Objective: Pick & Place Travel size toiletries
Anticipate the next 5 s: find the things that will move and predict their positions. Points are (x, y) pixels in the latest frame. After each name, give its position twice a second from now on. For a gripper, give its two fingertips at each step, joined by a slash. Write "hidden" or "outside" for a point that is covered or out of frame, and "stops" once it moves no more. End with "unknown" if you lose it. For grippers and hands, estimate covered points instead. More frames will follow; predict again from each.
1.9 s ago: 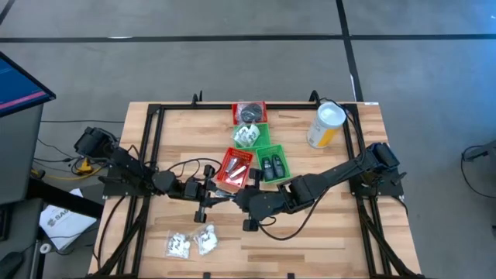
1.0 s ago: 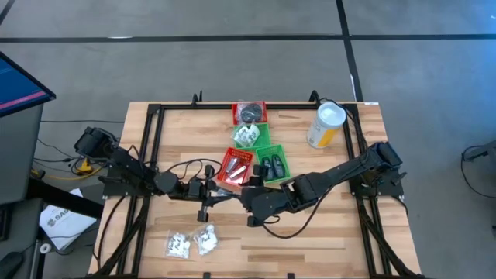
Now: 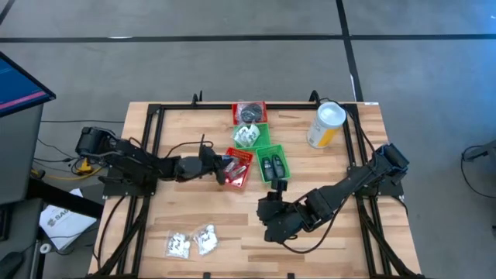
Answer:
small silver toiletry in clear wrapper: (230, 162) (231, 163) (233, 168) stops
clear bag of white toiletries: (206, 239) (206, 239) (206, 239) (206, 239) (206, 239) (206, 239) (206, 239) (206, 240) (204, 242) (203, 244) (212, 227)
robot's left gripper: (232, 157)/(233, 159) (232, 159)/(233, 160) (231, 157)/(234, 162) (234, 182)/(236, 188) (219, 226)/(218, 231) (208, 234)/(208, 239) (207, 224)/(208, 228) (206, 223)/(207, 227) (206, 225)/(207, 229) (205, 230)/(205, 230) (209, 223)/(209, 223)

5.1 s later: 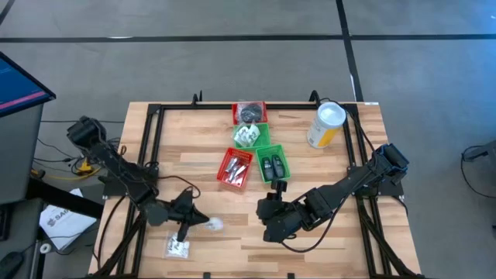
clear bag of white toiletries: (213, 224) (225, 214) (230, 213) (233, 214) (235, 212) (236, 212) hidden hidden hidden hidden hidden
robot's left gripper: (209, 221)/(209, 221) (218, 212)/(218, 212) (226, 212)/(226, 212) (227, 213)/(227, 214) (229, 211)/(229, 211) (229, 204)/(229, 206) (223, 192)/(224, 199) stops
robot's right gripper: (257, 211)/(258, 203) (244, 229)/(244, 221) (238, 223)/(238, 213) (232, 217)/(233, 202) (229, 214)/(229, 210) (231, 217)/(231, 217) (236, 193)/(236, 193) (239, 151)/(239, 151) (251, 125)/(251, 125) (259, 122)/(259, 122) (255, 124)/(256, 123)

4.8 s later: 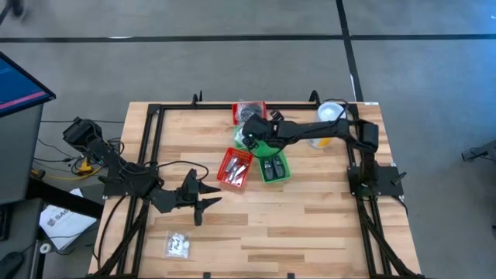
robot's left gripper: (221, 190)/(222, 197) (221, 190)/(222, 197) (220, 192)/(222, 199) (203, 232)/(201, 239) (180, 241)/(181, 246) (172, 236)/(174, 241) (168, 231)/(172, 238) (170, 228)/(174, 236) (165, 238)/(168, 245) (169, 245)/(169, 245) (169, 247)/(172, 252)
robot's right gripper: (257, 123)/(257, 123) (252, 128)/(256, 124) (243, 134)/(250, 124) (238, 170)/(240, 158) (237, 190)/(239, 176) stops

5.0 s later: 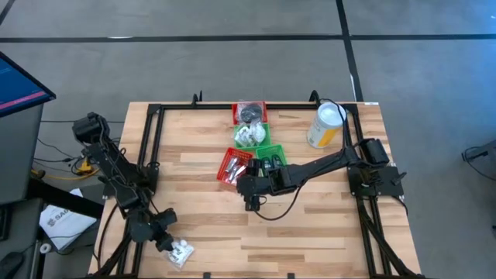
clear bag of white toiletries: (179, 253) (180, 254) (192, 243) (205, 232) (217, 203) (220, 179) (220, 172) (220, 169) (222, 161) (242, 140) (249, 134)
robot's left gripper: (169, 247)/(172, 252) (170, 249)/(174, 254) (174, 257)/(174, 258) (196, 241)/(196, 241) (214, 204)/(214, 204) (215, 175)/(215, 175) (215, 173)/(215, 173) (215, 170)/(215, 170) (212, 164)/(215, 169) (213, 171)/(215, 175) (213, 172)/(216, 176)
robot's right gripper: (240, 190)/(241, 176) (240, 190)/(241, 176) (240, 189)/(241, 176) (240, 189)/(241, 175) (232, 192)/(234, 178) (227, 188)/(230, 175) (224, 175)/(229, 164) (226, 170)/(226, 170) (230, 166)/(230, 166) (252, 143)/(252, 143) (270, 135)/(270, 135)

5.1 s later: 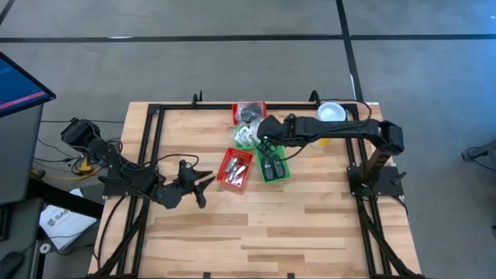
robot's left gripper: (213, 172)/(216, 176) (213, 172)/(216, 176) (213, 172)/(216, 176) (213, 172)/(216, 176) (213, 172)/(216, 176) (213, 172)/(216, 176) (210, 170)/(213, 175) (202, 168)/(204, 173) (201, 164)/(202, 169) (207, 160)/(207, 165) (207, 161)/(207, 166)
robot's right gripper: (271, 134)/(271, 134) (270, 136)/(270, 136) (267, 137)/(267, 137) (260, 136)/(262, 134) (258, 138)/(264, 132) (250, 134)/(256, 125) (263, 147)/(267, 138) (287, 154)/(290, 145) (300, 151)/(303, 143) (310, 150)/(313, 143) (310, 149)/(313, 143)

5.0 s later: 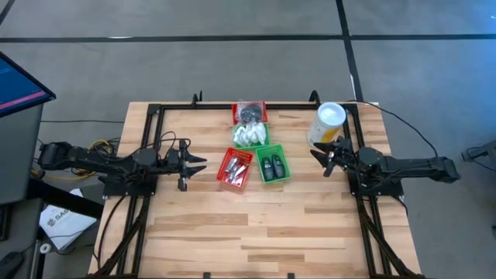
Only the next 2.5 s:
robot's left gripper: (207, 161)/(207, 166) (203, 157)/(203, 162) (182, 146)/(182, 152) (186, 148)/(186, 154) (192, 150)/(192, 156) (196, 153)/(196, 158)

